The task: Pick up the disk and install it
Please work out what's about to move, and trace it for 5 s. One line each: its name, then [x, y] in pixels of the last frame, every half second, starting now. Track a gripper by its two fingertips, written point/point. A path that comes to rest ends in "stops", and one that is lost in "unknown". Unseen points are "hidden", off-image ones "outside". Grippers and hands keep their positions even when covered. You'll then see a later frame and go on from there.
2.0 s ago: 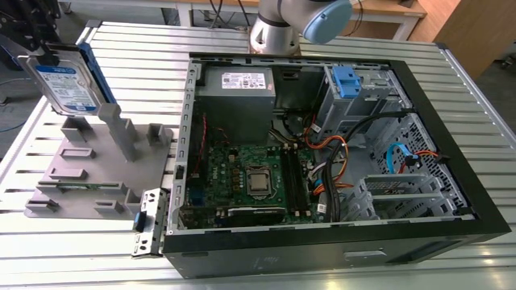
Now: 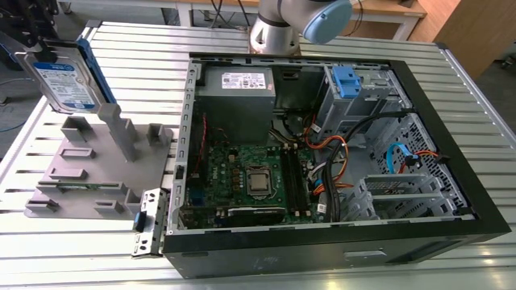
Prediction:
hard disk in blue caddy: [67, 78] [66, 77] [65, 76] [65, 75] [64, 74] [63, 73] [62, 72] stops
black robot gripper: [46, 60]/[50, 53] [45, 58]/[49, 52] [44, 57]/[48, 51] [44, 56]/[48, 50] [43, 55]/[47, 48] [42, 54]/[46, 47] [41, 52]/[45, 46] [40, 51]/[44, 45] stops

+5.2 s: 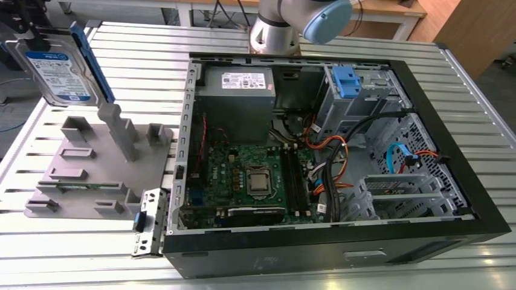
hard disk in blue caddy: [59, 68] [56, 62] [52, 56] [49, 50] [46, 44] [43, 38] [39, 32] [37, 27] [35, 24] [34, 21] [32, 17]
black robot gripper: [37, 48]/[41, 42] [32, 41]/[36, 34] [28, 33]/[32, 27] [23, 26]/[27, 20] [19, 19]/[23, 12] outside outside outside outside outside outside

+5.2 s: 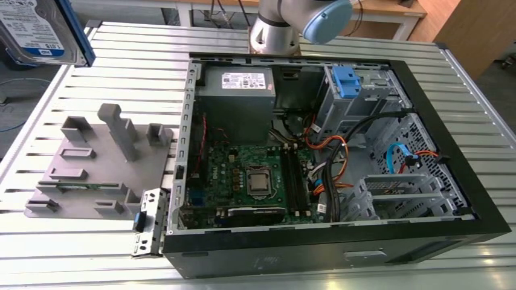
hard disk in blue caddy: [31, 16] [37, 16] [43, 17] [50, 17] [58, 17] [65, 17] [68, 17] [69, 17] [71, 17] stops

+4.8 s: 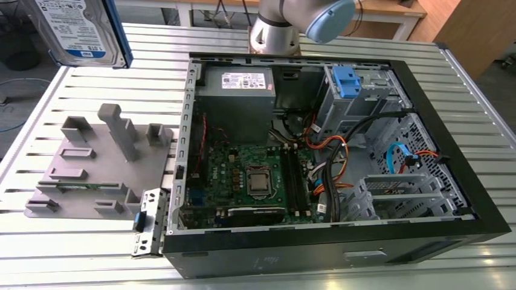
hard disk in blue caddy: [74, 17] [75, 17] [76, 17] [77, 18] [81, 18] [85, 18] [89, 18] [92, 18] stops

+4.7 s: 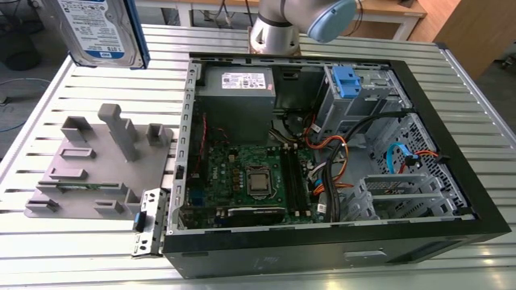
hard disk in blue caddy: [95, 18] [96, 18] [97, 18] [98, 19] [99, 19] [100, 19] [102, 19] [103, 19] [103, 19] [106, 19] [108, 19]

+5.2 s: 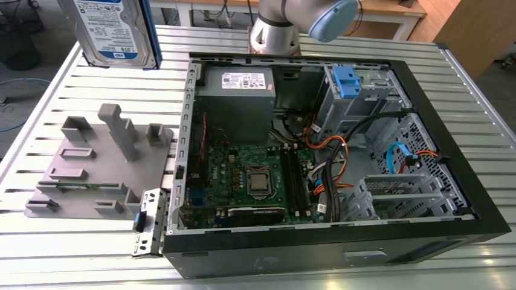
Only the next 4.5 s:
hard disk in blue caddy: [108, 19] [109, 19] [111, 19] [115, 19] [117, 19] [119, 19] [120, 19] [122, 19] [126, 19] [129, 19]

